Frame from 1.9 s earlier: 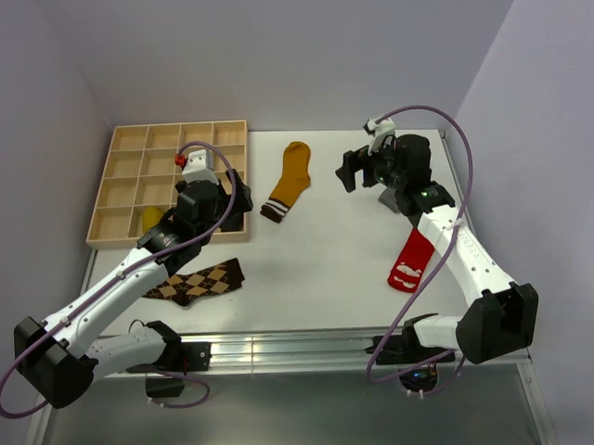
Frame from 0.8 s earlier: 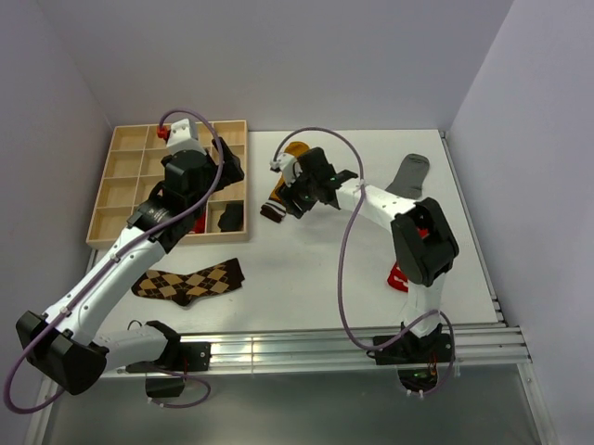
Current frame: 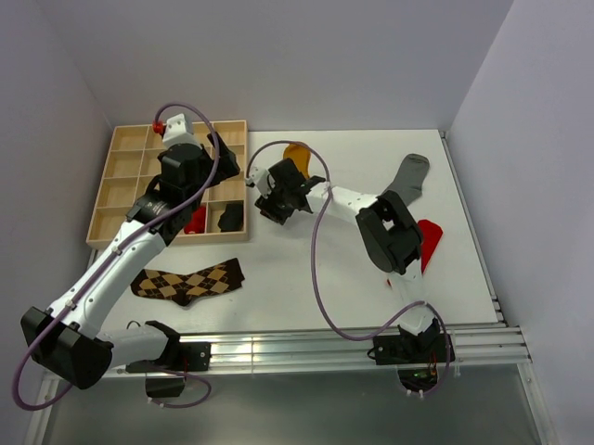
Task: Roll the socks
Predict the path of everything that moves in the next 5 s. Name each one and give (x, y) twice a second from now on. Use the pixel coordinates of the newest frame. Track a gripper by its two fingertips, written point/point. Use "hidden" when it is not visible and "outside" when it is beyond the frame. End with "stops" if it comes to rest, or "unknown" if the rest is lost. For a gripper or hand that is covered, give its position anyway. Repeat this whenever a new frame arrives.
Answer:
mustard sock with striped cuff: (290, 181) (290, 181) (287, 189) (297, 214) (303, 229) (304, 225) (304, 223) (305, 223) (307, 223) (310, 225) (314, 231)
robot's left gripper: (201, 166)/(232, 154) (203, 166)/(233, 154) (212, 182)/(241, 172) (244, 214)/(268, 214) (286, 246)/(308, 260) (305, 251)/(324, 267) (310, 258)/(323, 269) (320, 260)/(320, 260) (320, 257)/(320, 257) (318, 262)/(318, 262) (322, 270)/(322, 270)
robot's right gripper: (272, 219)/(279, 207) (273, 219)/(275, 216) (278, 230)/(278, 230) (308, 255)/(308, 255) (322, 270)/(322, 270) (326, 263)/(326, 263) (327, 261)/(327, 261) (328, 260)/(328, 260) (335, 240)/(338, 238) (353, 247)/(358, 239) (339, 276)/(341, 259)

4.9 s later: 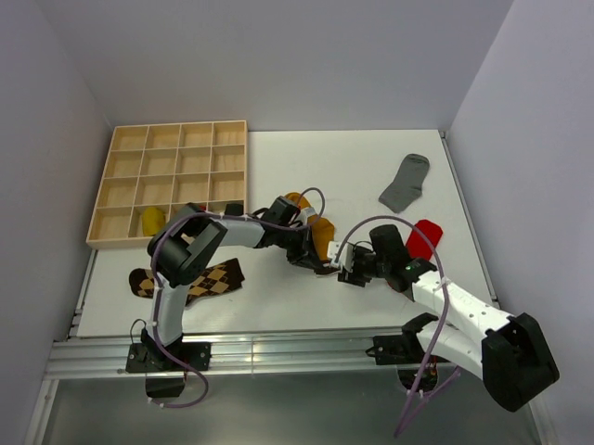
mustard sock with striped cuff: (314, 231) (315, 231) (316, 231) (318, 232) (322, 232) (325, 233) (326, 234) (326, 234) (326, 235) (325, 240) (323, 245)
robot's left gripper: (322, 269)/(322, 269) (323, 270)/(323, 270) (322, 271)/(322, 271) (311, 271)/(318, 268) (289, 257)/(299, 256) (317, 260)/(332, 271) (326, 262)/(337, 275) (335, 267)/(338, 270) (335, 266)/(337, 267) (328, 275)/(330, 276) (323, 278)/(324, 277)
robot's right gripper: (339, 275)/(342, 258) (335, 280)/(335, 263) (331, 266)/(331, 262) (328, 276)/(328, 274) (336, 269)/(336, 268) (339, 272)/(339, 271) (342, 272)/(343, 271) (343, 271)/(343, 271) (340, 262)/(345, 256) (357, 240)/(365, 233) (355, 263)/(361, 247)

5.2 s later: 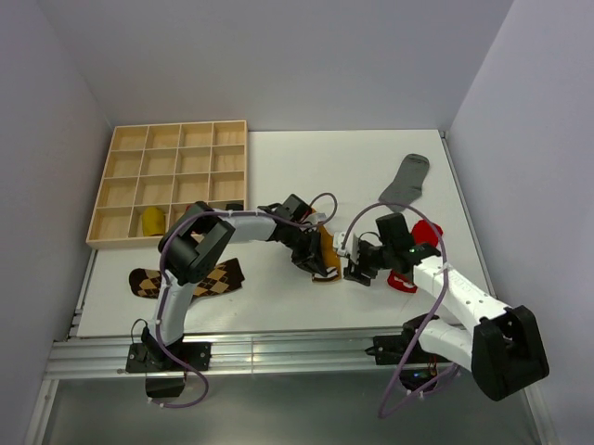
robot's left gripper: (324, 276)/(326, 275) (324, 275)/(326, 274) (324, 274)/(326, 274) (318, 272)/(323, 270) (297, 266)/(305, 264) (313, 263)/(325, 268) (321, 260)/(332, 269) (329, 261)/(331, 263) (327, 261)/(327, 261) (325, 263)/(325, 263) (323, 268)/(323, 268)
robot's right gripper: (344, 276)/(346, 258) (335, 284)/(334, 263) (328, 278)/(327, 267) (328, 274)/(328, 271) (337, 272)/(337, 270) (338, 271)/(338, 270) (338, 270)/(339, 270) (338, 270)/(338, 269) (341, 252)/(348, 246) (353, 254)/(360, 239) (341, 279)/(342, 257)

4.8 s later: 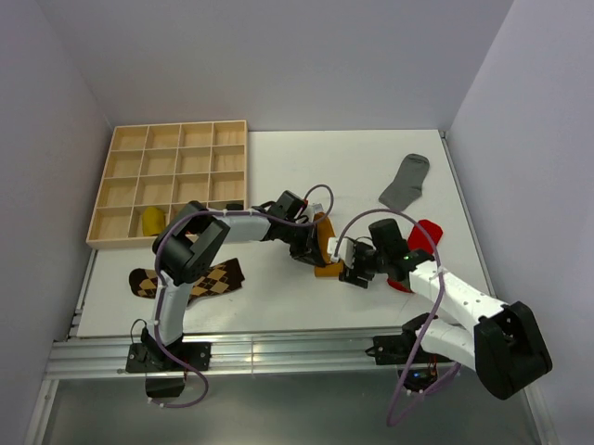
robot's left gripper: (324, 267)/(324, 267) (323, 268)/(323, 268) (319, 269)/(323, 268) (297, 263)/(306, 262) (308, 257)/(321, 263) (315, 256)/(324, 262) (326, 258)/(326, 258) (328, 257)/(328, 257) (328, 259)/(328, 259) (328, 263)/(328, 263) (327, 264)/(328, 264)
robot's right gripper: (343, 277)/(346, 257) (333, 280)/(333, 259) (332, 273)/(332, 269) (334, 269)/(334, 266) (331, 269)/(332, 267) (332, 268)/(333, 267) (333, 269)/(339, 262) (355, 250)/(364, 238) (353, 269)/(358, 248) (343, 279)/(344, 255) (341, 271)/(341, 265)

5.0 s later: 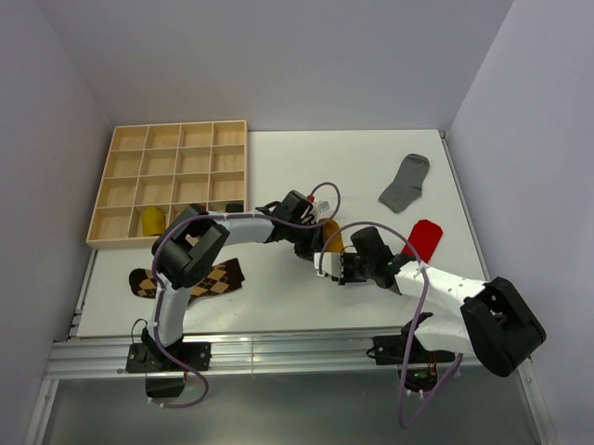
robot's left gripper: (328, 264)/(328, 264) (306, 263)/(315, 263) (295, 250)/(307, 252) (316, 261)/(327, 270) (323, 265)/(327, 269) (328, 264)/(331, 266) (328, 266)/(331, 267) (325, 270)/(329, 270) (326, 270)/(329, 269) (325, 271)/(328, 270) (313, 265)/(322, 264)
robot's right gripper: (341, 271)/(341, 265) (336, 272)/(336, 268) (338, 270)/(339, 267) (338, 273)/(339, 270) (338, 273)/(339, 271) (344, 265)/(349, 256) (359, 256)/(366, 240) (349, 279)/(351, 255) (343, 284)/(343, 260) (340, 273)/(340, 263) (339, 269)/(338, 263)

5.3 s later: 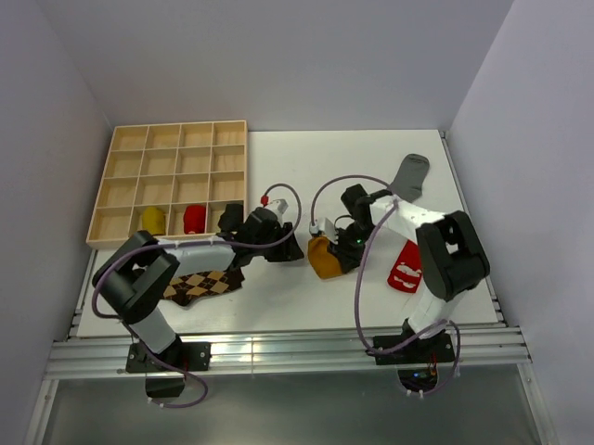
mustard sock with striped cuff: (326, 258) (331, 259) (336, 262) (335, 264) (331, 267) (328, 270) (325, 269) (323, 269) (322, 269) (323, 272) (326, 276)
robot's left gripper: (292, 255)/(303, 255) (315, 256)/(327, 264) (325, 263)/(336, 272) (330, 272)/(332, 273) (328, 278)/(330, 279) (324, 276)/(325, 276) (319, 274)/(321, 274) (320, 274)/(321, 274) (320, 274)/(321, 274) (310, 269)/(317, 269) (283, 255)/(292, 256)
robot's right gripper: (343, 271)/(343, 267) (344, 270)/(345, 266) (345, 273)/(345, 269) (341, 274)/(343, 267) (341, 255)/(347, 243) (353, 266)/(358, 246) (344, 288)/(343, 263) (334, 284)/(333, 260) (331, 276)/(330, 266) (337, 278)/(336, 272) (341, 278)/(341, 273)

